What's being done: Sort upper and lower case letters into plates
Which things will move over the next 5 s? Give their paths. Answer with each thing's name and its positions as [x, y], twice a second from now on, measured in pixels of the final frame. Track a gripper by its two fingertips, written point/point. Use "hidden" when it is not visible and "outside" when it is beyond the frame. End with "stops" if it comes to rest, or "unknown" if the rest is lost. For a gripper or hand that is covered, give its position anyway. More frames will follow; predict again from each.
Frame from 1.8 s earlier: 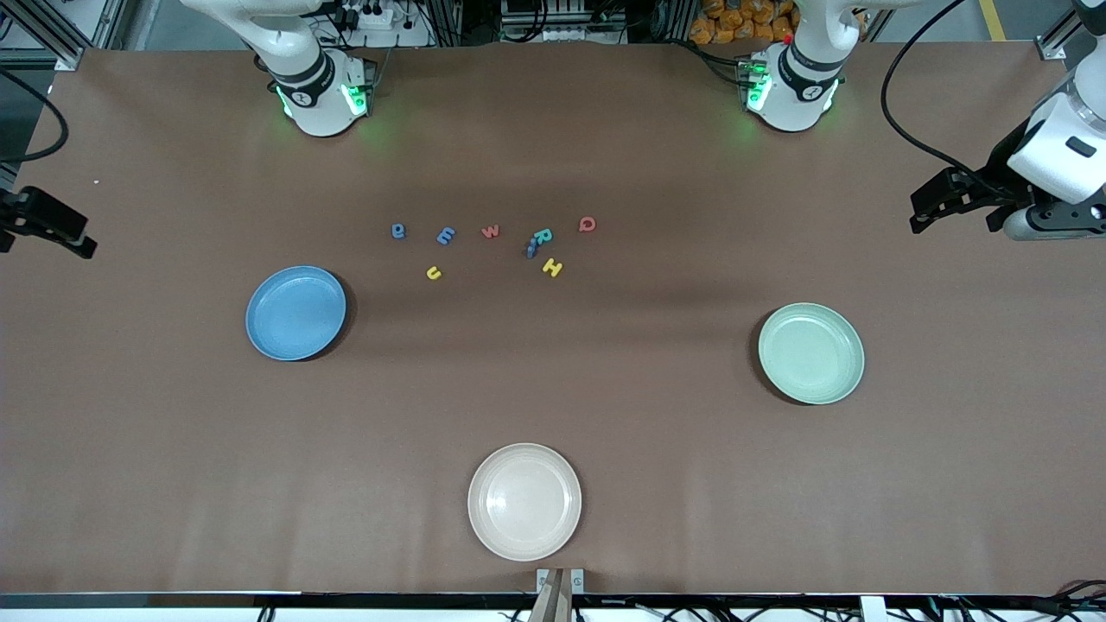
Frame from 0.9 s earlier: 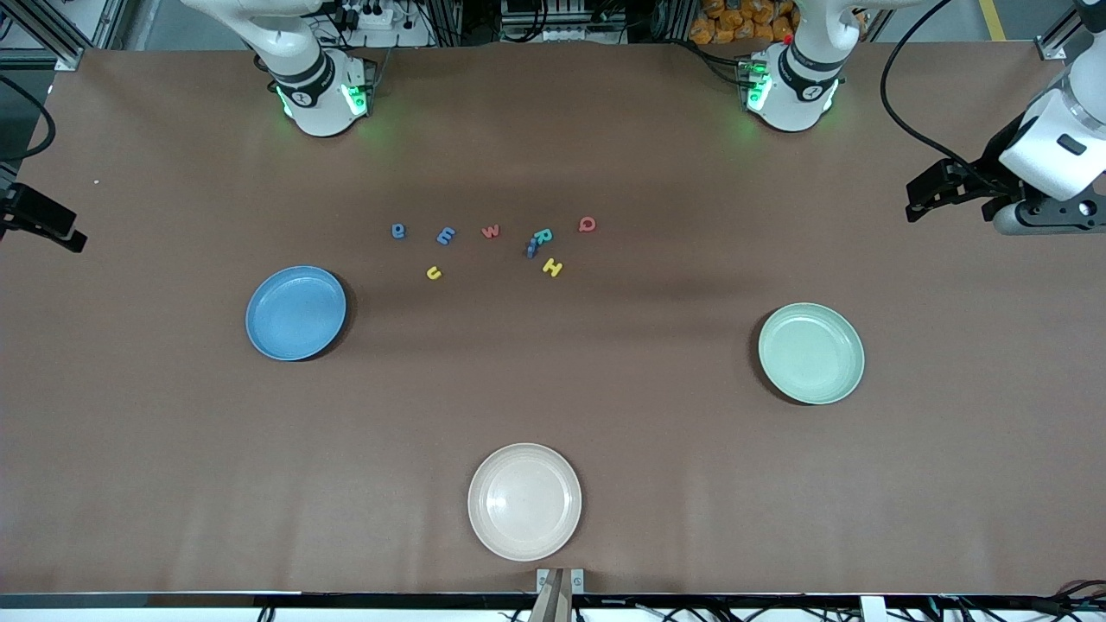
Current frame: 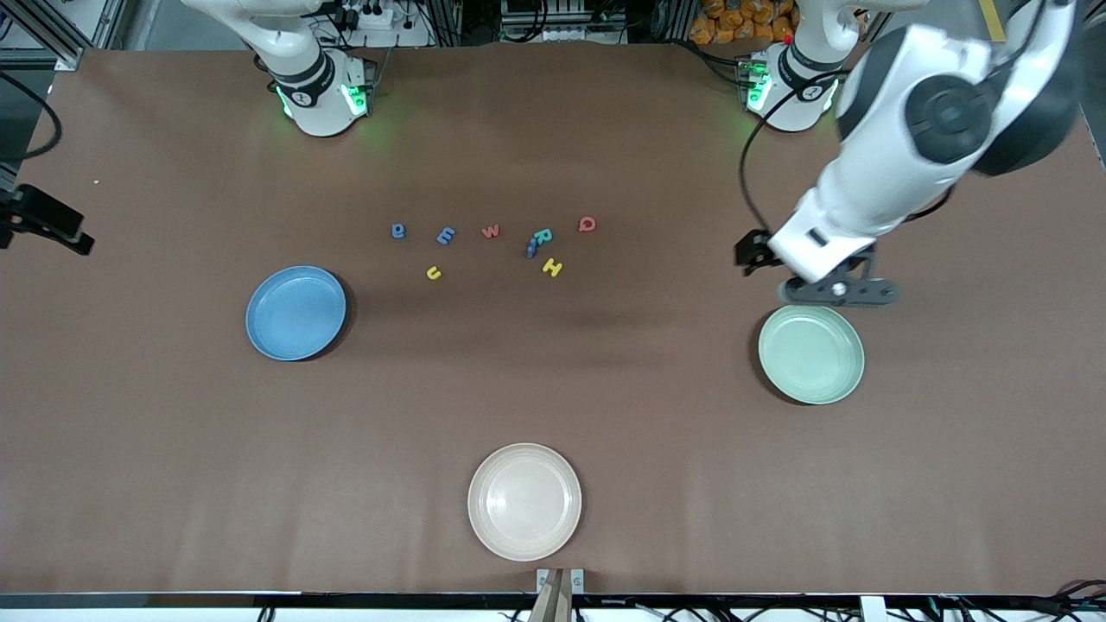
robot's left gripper: [748, 271]/[810, 273] [648, 289]/[703, 286] [619, 296]/[668, 291] [580, 265]/[625, 252] [559, 245]/[600, 229] [570, 236]/[609, 220] [566, 237]/[603, 222] [573, 235]/[609, 219] [575, 234]/[604, 222] [579, 233]/[596, 226] [581, 236]/[597, 229]
robot's right gripper: [15, 243]/[89, 249] [77, 277]/[147, 278] [134, 291]/[202, 286] [126, 270]/[197, 265] [157, 268]/[223, 263] [216, 285]/[277, 277] [289, 271]/[343, 261] [325, 264]/[373, 253] [344, 253]/[387, 246] [374, 243]/[411, 238] [377, 230]/[406, 226]

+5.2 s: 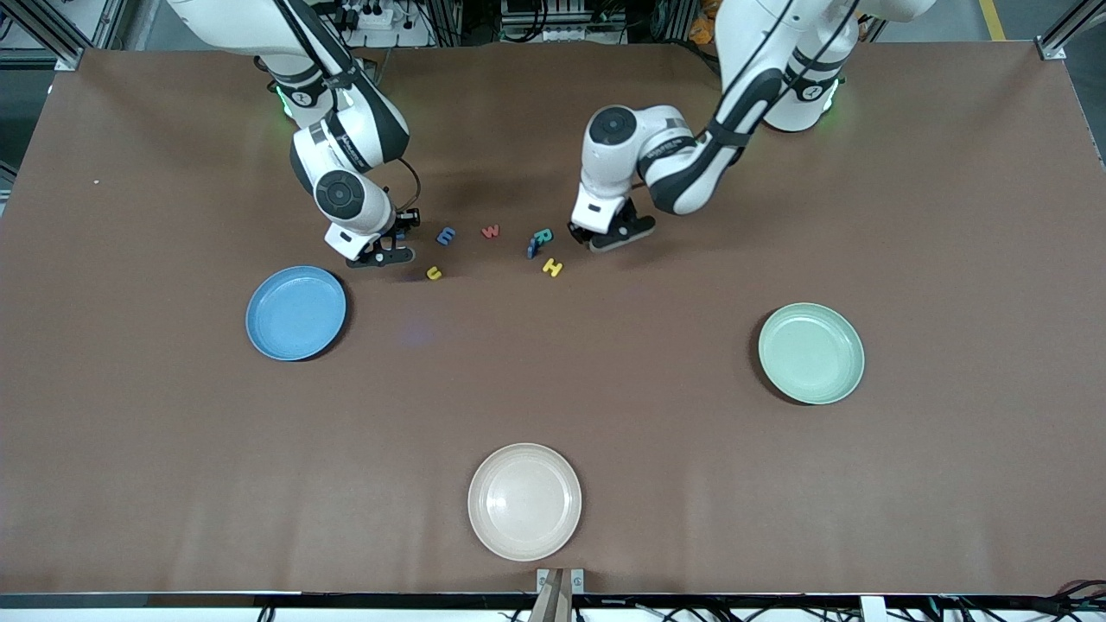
blue letter g: hidden hidden hidden hidden [363, 266] [313, 284] [283, 307] [293, 323] stops
robot's left gripper: [591, 246]/[607, 239] [645, 276]/[663, 271] [722, 300]/[742, 297] [791, 313]/[813, 313] [798, 316]/[821, 316] [783, 315]/[826, 315] [719, 312]/[758, 302] [618, 286]/[657, 270] [542, 249]/[586, 238] [537, 266]/[580, 256] [516, 255]/[556, 242]
robot's right gripper: [380, 228]/[407, 224] [386, 225]/[408, 222] [394, 225]/[405, 223] [396, 232]/[407, 230] [367, 250]/[379, 249] [300, 276]/[311, 274] [272, 299]/[285, 297] [221, 320]/[267, 317] [218, 302]/[270, 302] [327, 273]/[377, 284] [386, 262]/[427, 279]

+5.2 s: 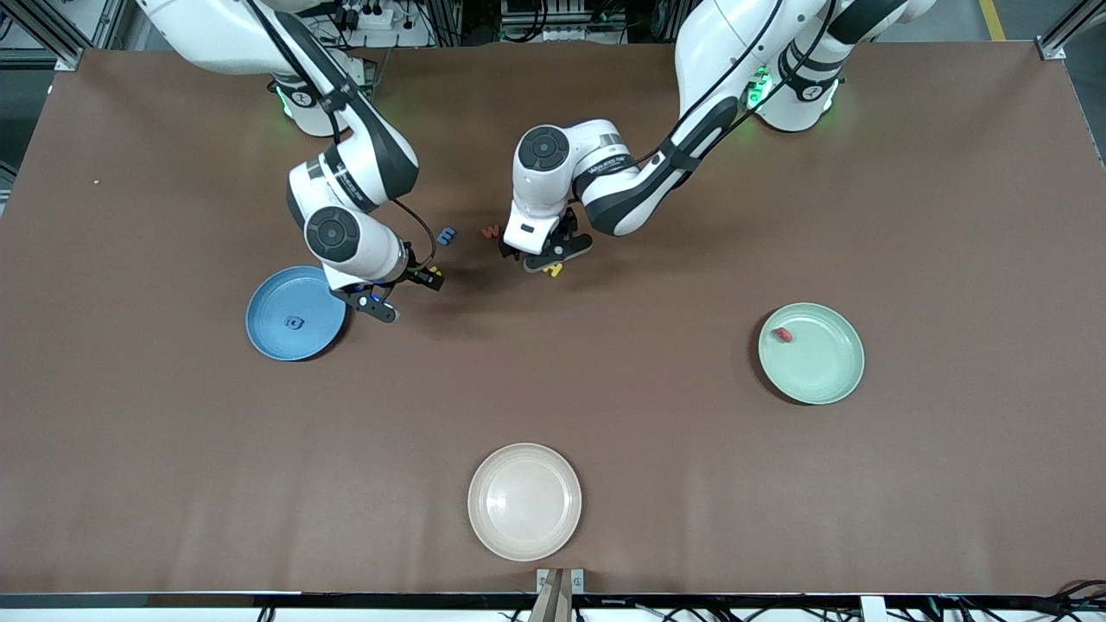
yellow letter u: [434, 273] [434, 273] [434, 273] [434, 273] [434, 273] hidden hidden [316, 318] stops
robot's left gripper: [516, 256]/[555, 240] [513, 251]/[551, 235] [516, 248]/[543, 237] [521, 248]/[538, 240] [525, 251]/[541, 244] [523, 248]/[540, 241] [524, 247]/[537, 242] [527, 248]/[535, 244] [529, 251]/[534, 249] [536, 259]/[540, 257] [576, 280]/[581, 278]
robot's right gripper: [398, 263]/[433, 280] [412, 262]/[440, 281] [417, 259]/[440, 278] [424, 260]/[443, 278] [430, 266]/[441, 276] [422, 267]/[431, 274] [332, 295]/[343, 301] [307, 303]/[320, 309] [293, 303]/[330, 316] [304, 295]/[339, 305] [369, 270]/[402, 284]

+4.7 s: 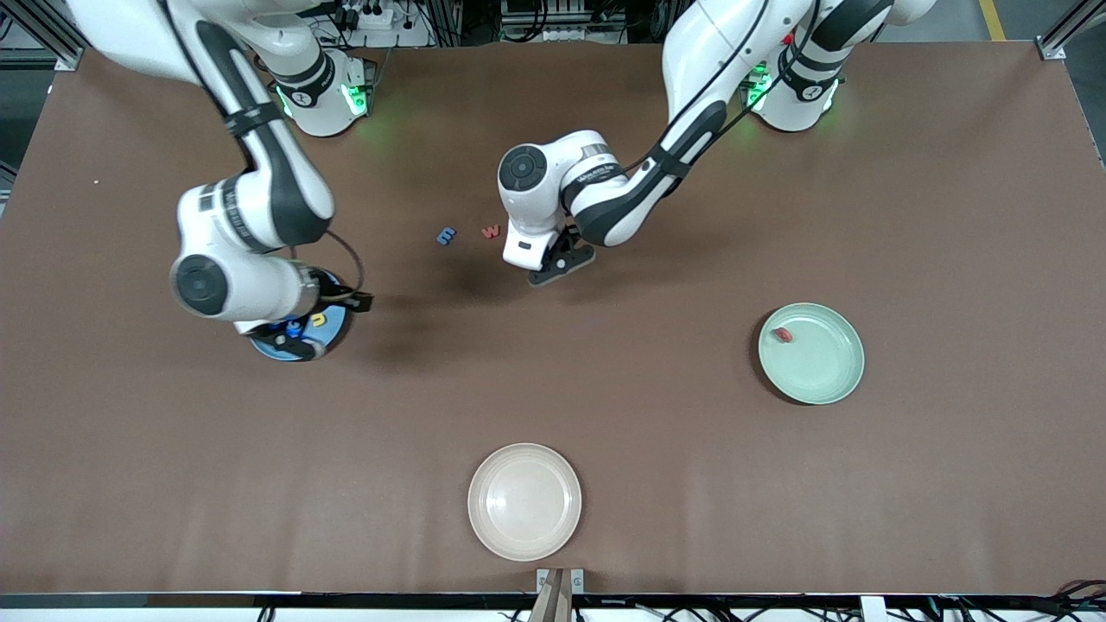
blue letter m: [446, 235] [446, 235] [446, 235] [446, 235] [446, 235] [446, 235] [444, 237] [435, 247] [365, 271] [313, 285] [317, 298]
robot's left gripper: [548, 262]/[552, 260] [613, 295]/[617, 294] [719, 332]/[724, 331] [790, 338]/[795, 337] [793, 335]/[798, 335] [790, 334]/[795, 334] [782, 335]/[805, 334] [769, 336]/[818, 333] [735, 337]/[783, 330] [661, 317]/[707, 302] [594, 283]/[641, 266]
robot's right gripper: [332, 287]/[366, 298] [387, 258]/[420, 271] [416, 240]/[445, 254] [427, 227]/[455, 242] [432, 226]/[454, 238] [438, 231]/[452, 240] [442, 234]/[452, 239] [435, 238]/[446, 244] [354, 272]/[366, 276] [300, 282]/[311, 285] [289, 282]/[314, 286]

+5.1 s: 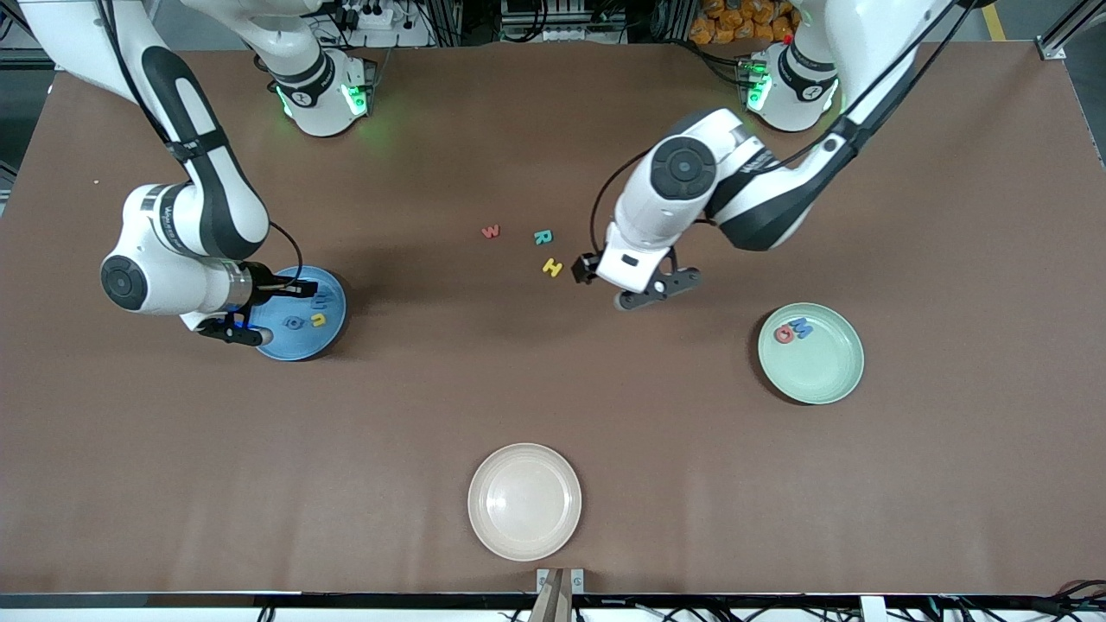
robot's left gripper: [585, 279]/[632, 262] [546, 282]/[585, 261] [547, 282]/[581, 261] [544, 281]/[574, 257] [538, 284]/[568, 260] [540, 286]/[570, 262] [539, 285]/[568, 260] [539, 285]/[568, 258] stops
robot's right gripper: [290, 282]/[315, 286] [316, 286]/[342, 290] [332, 280]/[374, 286] [368, 258]/[413, 266] [385, 248]/[430, 257] [410, 229]/[453, 245] [408, 208]/[449, 229] [426, 189]/[459, 221] [447, 188]/[475, 222] [459, 193]/[481, 226] [469, 198]/[488, 228]

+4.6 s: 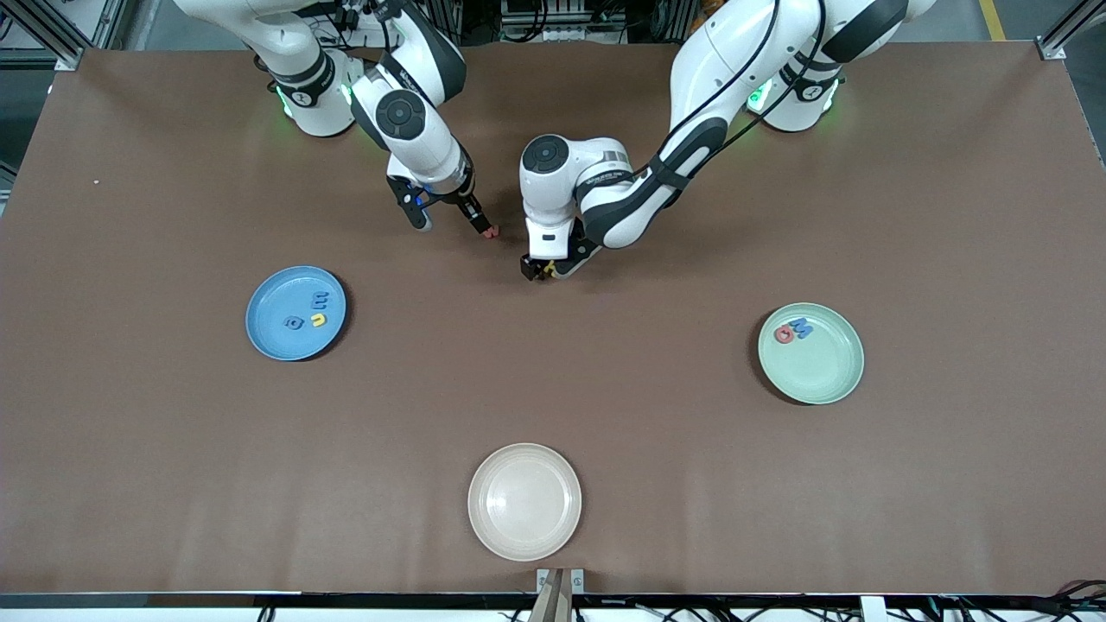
robot's left gripper: [540, 277]/[565, 254] [540, 276]/[563, 256] [542, 275]/[558, 260] [543, 274]/[557, 262] [543, 274]/[556, 262] [544, 274]/[556, 262] [554, 276]/[566, 265] [567, 274]/[578, 263] [606, 276]/[619, 265] [669, 300]/[683, 290] [768, 327]/[783, 317]
robot's right gripper: [463, 194]/[483, 226] [471, 200]/[489, 229] [479, 205]/[494, 229] [481, 212]/[495, 234] [481, 219]/[492, 239] [483, 223]/[492, 238] [487, 229]/[493, 237] [474, 242]/[481, 251] [417, 267]/[425, 275] [340, 291]/[350, 298] [311, 294]/[321, 301]

